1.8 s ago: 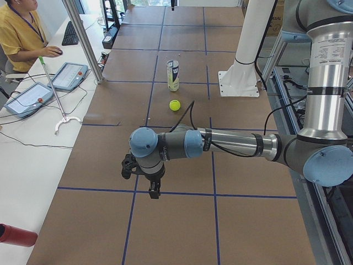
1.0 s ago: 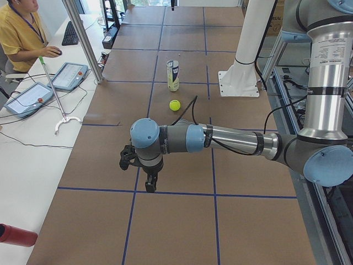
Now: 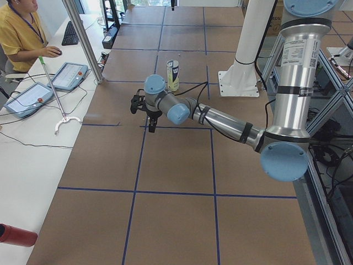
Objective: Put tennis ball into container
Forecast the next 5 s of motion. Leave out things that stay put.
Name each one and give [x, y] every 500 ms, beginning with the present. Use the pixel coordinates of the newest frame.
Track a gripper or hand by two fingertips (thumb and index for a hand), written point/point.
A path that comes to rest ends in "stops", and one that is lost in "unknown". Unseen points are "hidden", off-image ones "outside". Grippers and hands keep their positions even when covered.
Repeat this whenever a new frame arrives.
yellow tennis ball: hidden [175, 105] [175, 105] [175, 105] [175, 105] [174, 103] [171, 90] [167, 76] [165, 64] [170, 59] [173, 58]
human hand on the right: outside outside outside outside [50, 37]/[54, 39] [65, 35]/[73, 34] stops
robot's left gripper: [153, 131]/[156, 116] [169, 109]/[168, 97] [175, 108]/[174, 98] [176, 109]/[174, 100] [176, 110]/[174, 100] [175, 111]/[174, 102] [175, 109]/[174, 102] [171, 93]/[168, 85] [167, 68]/[162, 61] [174, 61]/[167, 54] [177, 64]/[171, 58]

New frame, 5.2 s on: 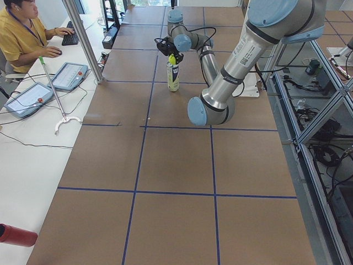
yellow tennis ball: [174, 59] [173, 61] [173, 63] [173, 65] stops
human hand on the right: [65, 36]/[72, 34] [65, 36]/[72, 34] [65, 34]/[72, 32] [66, 31]/[73, 29] [67, 28]/[73, 27] stops
robot's left gripper: [177, 64]/[171, 58] [177, 66]/[171, 60] [178, 66]/[169, 57] [170, 70]/[162, 59] [152, 91]/[150, 78] [143, 142]/[147, 127] [147, 199]/[152, 179] [156, 208]/[161, 187] [153, 202]/[159, 181] [151, 193]/[155, 173] [152, 193]/[155, 172]

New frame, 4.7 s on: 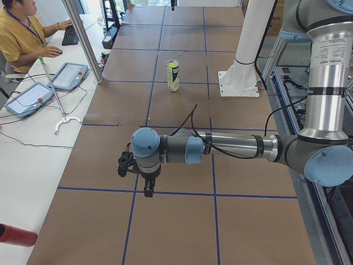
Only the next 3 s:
human hand on the right: [68, 27]/[74, 24] [68, 29]/[74, 27] [67, 31]/[74, 29] [66, 33]/[74, 31] stops
robot's left gripper: [151, 192]/[154, 171] [153, 195]/[156, 174] [154, 201]/[156, 180] [154, 201]/[156, 180] [157, 201]/[159, 180] stops

